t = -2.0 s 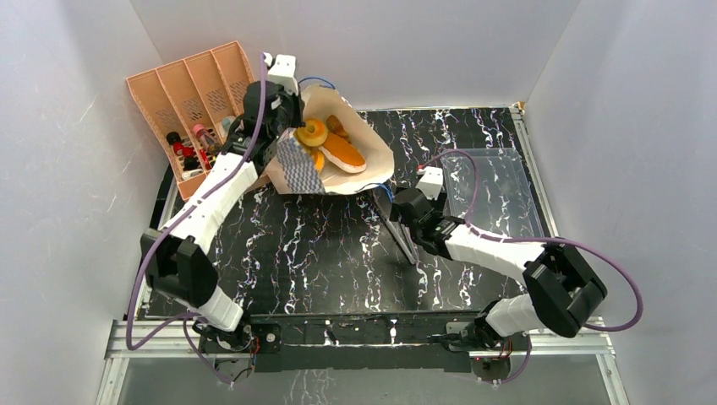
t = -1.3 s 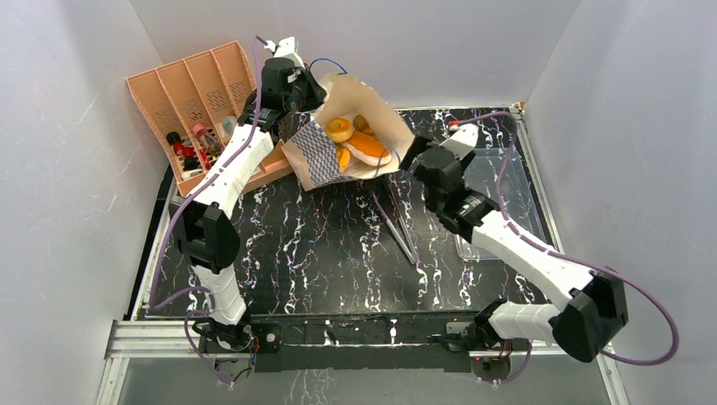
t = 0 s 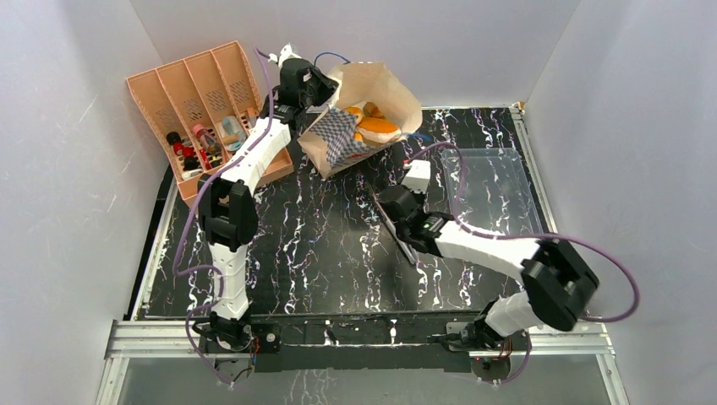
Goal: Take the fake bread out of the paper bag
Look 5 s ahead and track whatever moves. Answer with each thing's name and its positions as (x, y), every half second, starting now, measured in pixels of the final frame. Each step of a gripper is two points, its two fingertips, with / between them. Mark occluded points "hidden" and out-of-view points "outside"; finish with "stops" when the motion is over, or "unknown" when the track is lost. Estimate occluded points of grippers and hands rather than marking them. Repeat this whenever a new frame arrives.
checkered paper bag: (360, 116) (347, 117) (338, 116) stops
long orange bread loaf: (376, 129) (359, 123) (351, 120) stops
round yellow bagel: (352, 116) (344, 117) (339, 119) stops
brown croissant: (372, 111) (360, 112) (352, 112) stops
metal tongs: (394, 227) (394, 227) (394, 227) (394, 227) (394, 227) (394, 227) (395, 228) (396, 236) (394, 241) (391, 245) (390, 248)
robot's left gripper: (336, 83)/(336, 83) (311, 88)/(311, 87) (281, 92)/(301, 75) (254, 96)/(281, 82) (280, 126)/(311, 119) (316, 176)/(348, 175) (324, 194)/(354, 192) (341, 205)/(371, 202) (356, 205)/(385, 202) (348, 207)/(377, 202) (346, 206)/(375, 203)
robot's right gripper: (401, 203)/(402, 203) (384, 168)/(384, 168) (371, 157)/(372, 157) (379, 170)/(395, 171) (395, 196)/(413, 197) (394, 212)/(409, 212) (397, 215)/(397, 215) (395, 223)/(395, 223) (403, 227)/(403, 227) (397, 226)/(397, 226) (392, 228)/(393, 228)

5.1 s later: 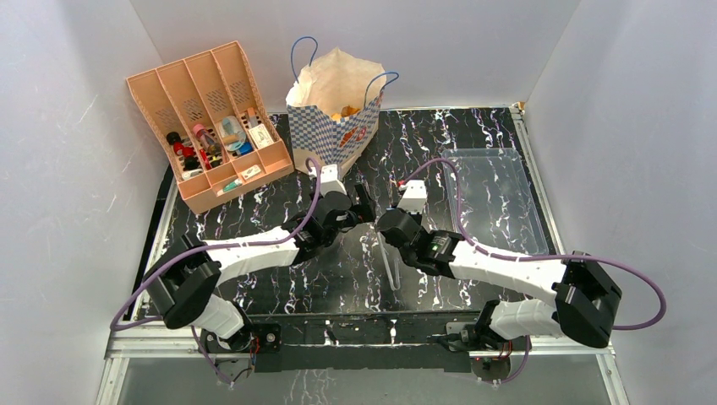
metal tongs: (390, 248) (388, 251) (372, 244) (380, 236) (389, 227) stops
clear plastic tray: (493, 202) (493, 202) (493, 202) (493, 202) (493, 202) (493, 202) (491, 202) (481, 195) (466, 178) (461, 159) (453, 157)
robot's left gripper: (345, 206)/(374, 203) (360, 208)/(372, 207) (348, 201)/(348, 201) (335, 203)/(335, 203) (342, 206)/(370, 201) (323, 207)/(349, 203) (316, 199)/(340, 197) (305, 199)/(330, 197) (298, 195)/(324, 193) stops
robot's right gripper: (392, 228)/(393, 228) (390, 228)/(391, 228) (390, 219)/(391, 219) (400, 213)/(400, 214) (410, 221)/(411, 221) (403, 214)/(416, 215) (408, 197)/(429, 200) (433, 198)/(453, 203) (438, 186)/(439, 186) (430, 158)/(432, 158) (431, 138)/(433, 139)

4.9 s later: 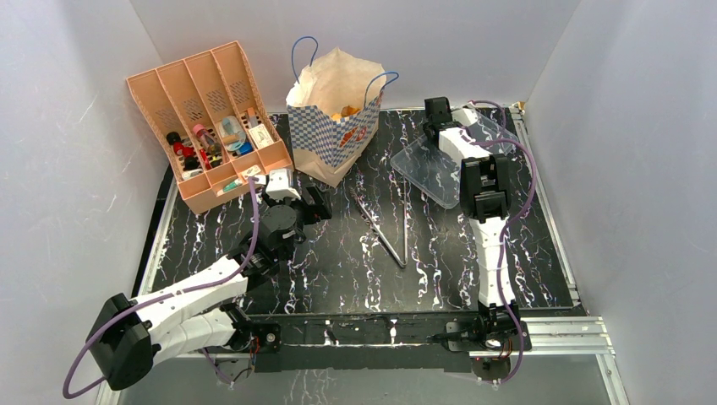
robot's left gripper: (301, 193)/(327, 190) (301, 193)/(327, 190) (295, 189)/(327, 185) (294, 156)/(328, 150) (270, 122)/(300, 108) (273, 100)/(302, 89) (283, 88)/(312, 82) (292, 87)/(313, 86) (305, 86)/(308, 86) (315, 90)/(315, 90) (310, 92)/(310, 92)
robot's right gripper: (429, 135)/(429, 136) (425, 131)/(425, 132) (414, 126)/(424, 143) (398, 153)/(422, 162) (377, 216)/(404, 215) (379, 235)/(406, 232) (379, 242)/(406, 237) (380, 248)/(407, 242) (375, 247)/(403, 239) (382, 238)/(396, 235) (389, 242)/(400, 240)

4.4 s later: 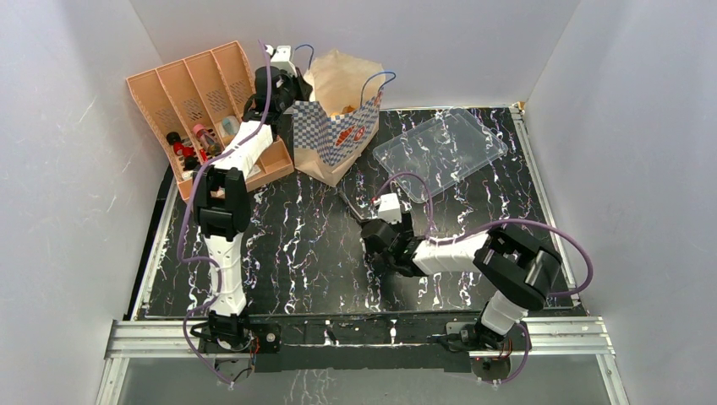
checkered paper bag: (336, 114) (336, 112) (335, 110) (335, 105) (352, 112) (374, 121) (354, 101) (350, 112) (346, 116) (345, 122) (350, 133)
long orange bread loaf: (348, 119) (348, 112) (348, 106) (349, 100) (367, 111) (391, 123) (358, 98) (361, 112) (358, 115) (358, 121) (364, 132)
round yellow bagel: (337, 120) (333, 114) (329, 109) (323, 104) (335, 106) (361, 108) (330, 79) (337, 93) (334, 98) (335, 105) (343, 113)
brown croissant: (348, 111) (342, 106) (336, 102) (332, 95) (355, 94) (386, 101) (352, 73) (357, 88) (353, 90) (353, 95) (361, 107)
small orange bread roll: hidden hidden hidden hidden (351, 129) (370, 138) (335, 108) (340, 120) (336, 121) (336, 127) (341, 137)
metal tongs: (383, 227) (391, 224) (399, 221) (411, 204) (426, 171) (435, 155) (427, 176) (422, 188) (426, 204) (428, 206) (412, 206)
robot's left gripper: (311, 87)/(311, 87) (314, 93)/(314, 93) (305, 89)/(305, 89) (302, 81)/(302, 81) (332, 83)/(332, 83) (337, 78)/(337, 78) (319, 48)/(319, 48) (327, 61)/(327, 61) (324, 58)/(324, 58) (327, 75)/(327, 75) (329, 87)/(329, 87)
robot's right gripper: (376, 242)/(398, 236) (386, 242)/(397, 239) (394, 240)/(406, 239) (410, 230)/(423, 229) (419, 194)/(432, 196) (429, 192)/(443, 194) (417, 205)/(431, 206) (420, 225)/(433, 225) (426, 234)/(440, 235) (433, 233)/(446, 235) (420, 220)/(433, 220)

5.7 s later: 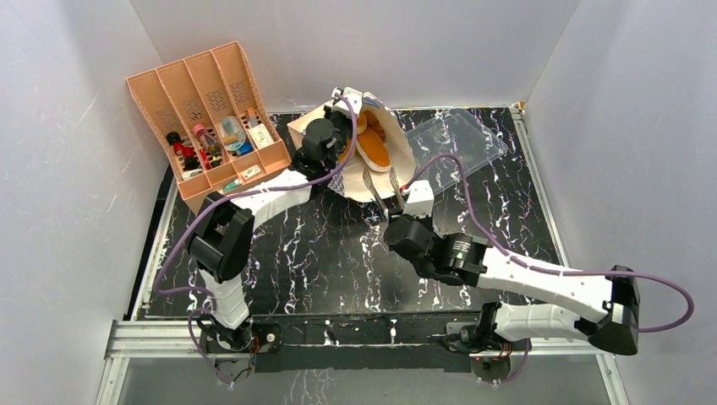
metal tongs: (389, 206) (386, 200) (383, 187) (384, 188) (385, 188) (385, 185) (383, 184) (380, 182) (379, 182) (380, 180) (382, 176)
clear plastic tray: (440, 154) (442, 154) (443, 154) (443, 154) (445, 154) (447, 154) (451, 154) (455, 154) stops
robot's left gripper: (351, 102)/(351, 102) (348, 110)/(348, 110) (349, 112)/(349, 112) (352, 113)/(352, 113) (353, 113)/(353, 113) (357, 116)/(357, 116) (359, 120)/(359, 120) (360, 125)/(360, 125) (363, 128)/(363, 128) (361, 125)/(361, 125) (362, 121)/(362, 121)
robot's right gripper: (395, 234)/(408, 231) (394, 224)/(406, 222) (390, 221)/(402, 219) (391, 223)/(403, 220) (393, 225)/(405, 222) (394, 220)/(405, 218) (390, 217)/(401, 214) (387, 217)/(398, 215) (384, 216)/(396, 214) (385, 213)/(396, 211) (384, 202)/(395, 200)

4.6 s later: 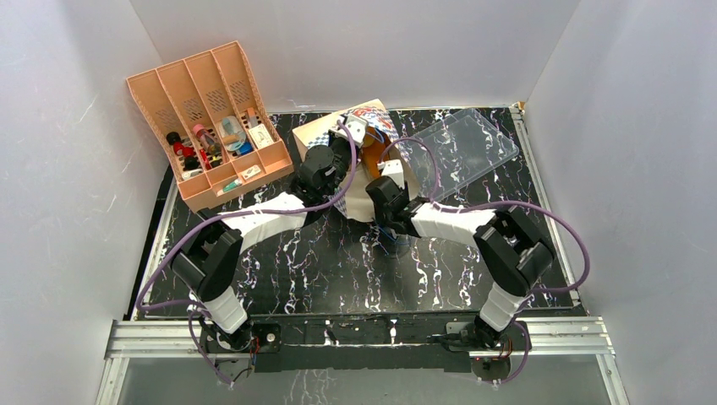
long orange bread loaf: (375, 158) (377, 158) (379, 159) (381, 161) (382, 163) (383, 165) (382, 167) (382, 167) (383, 166) (387, 167) (391, 165)
brown croissant: hidden hidden (383, 133) (384, 136) (386, 140) (388, 145) (389, 147) (389, 147) (390, 147) hidden (384, 139)
metal tongs: (381, 179) (382, 175) (383, 172) (383, 179) (381, 188) (380, 194) (380, 196) (382, 195) (387, 190) (393, 188) (403, 188)
robot's left gripper: (361, 126)/(361, 126) (362, 121)/(362, 121) (362, 115)/(362, 115) (364, 114)/(364, 114) (369, 118)/(369, 118) (373, 129)/(373, 129) (372, 133)/(372, 133) (372, 131)/(372, 131) (373, 126)/(373, 126) (374, 127)/(374, 127) (368, 98)/(368, 98)
robot's right gripper: (385, 214)/(396, 212) (384, 201)/(395, 200) (388, 202)/(399, 200) (389, 212)/(401, 211) (386, 230)/(397, 227) (388, 235)/(398, 233) (385, 234)/(394, 233) (389, 234)/(398, 233) (392, 226)/(401, 225) (397, 224)/(407, 223) (409, 225)/(419, 224)

